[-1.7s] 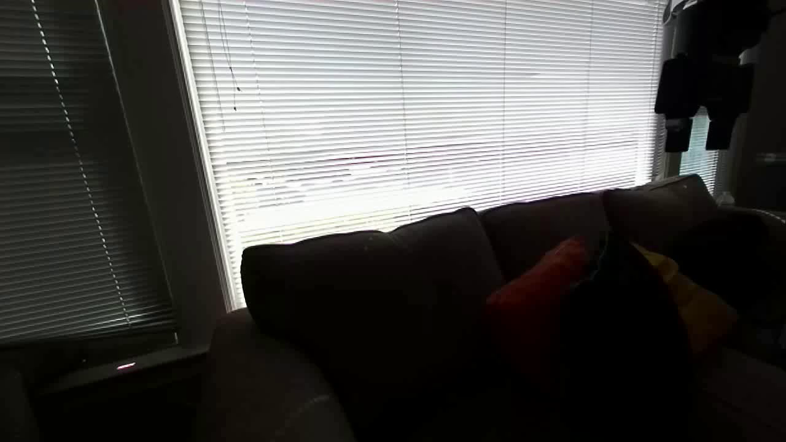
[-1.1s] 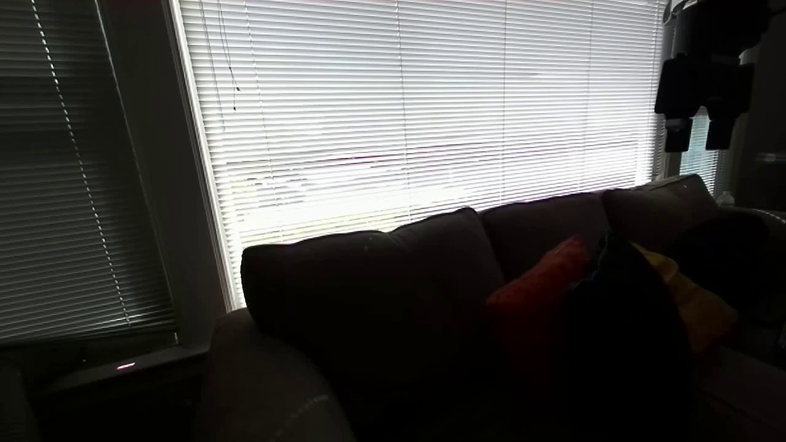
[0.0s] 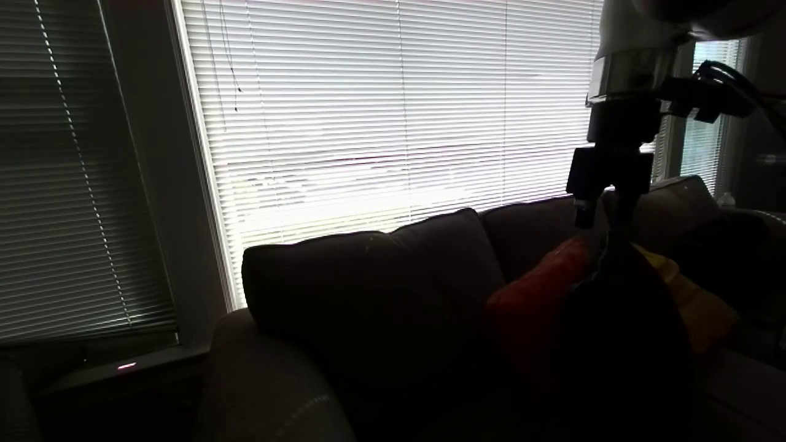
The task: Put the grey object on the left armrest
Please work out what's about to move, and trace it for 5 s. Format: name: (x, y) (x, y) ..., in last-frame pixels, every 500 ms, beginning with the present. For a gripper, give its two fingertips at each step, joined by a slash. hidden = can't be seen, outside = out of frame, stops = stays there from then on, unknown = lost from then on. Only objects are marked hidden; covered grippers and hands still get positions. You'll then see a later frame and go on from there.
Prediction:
gripper: (622, 222)/(586, 226) (590, 286)/(558, 299) (580, 342)/(544, 357) (579, 345)/(543, 360) (564, 351)/(528, 366) (532, 376)/(494, 389) (512, 409)/(474, 421) (509, 437)/outside outside outside outside

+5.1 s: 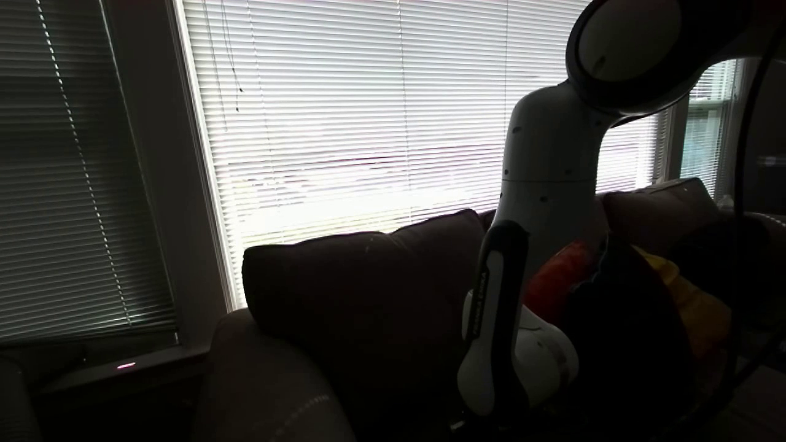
grey VR controller: hidden hidden hidden hidden hidden hidden (442, 417) (398, 390) (359, 372) (329, 376) (296, 376)
gripper: outside outside outside outside outside outside (447, 406)/(433, 409) (404, 374)/(390, 378) (367, 354)/(355, 361) (339, 359)/(331, 367) (305, 357)/(298, 366)

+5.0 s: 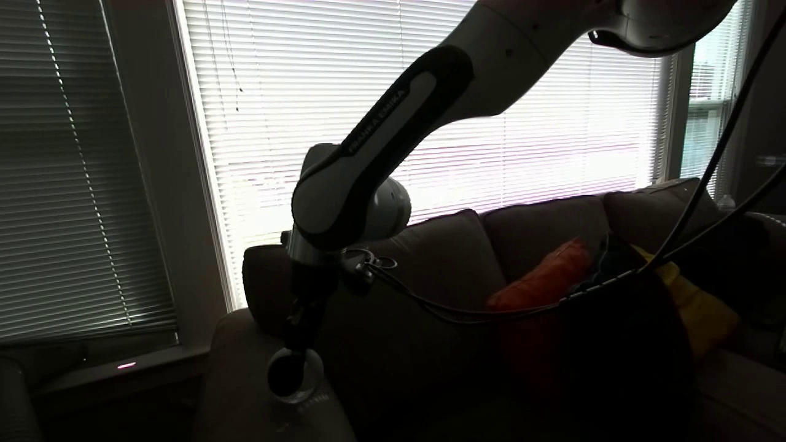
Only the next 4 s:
grey VR controller: (296, 376) (263, 387) (254, 406) (249, 420) (225, 424) stops
gripper: (305, 357)/(298, 366) (274, 366)/(268, 377) (257, 393)/(252, 405) (262, 405)/(258, 416) (267, 401)/(260, 421) (272, 390)/(260, 422) (278, 380)/(265, 408) (304, 312)/(283, 331) (343, 261)/(313, 276)

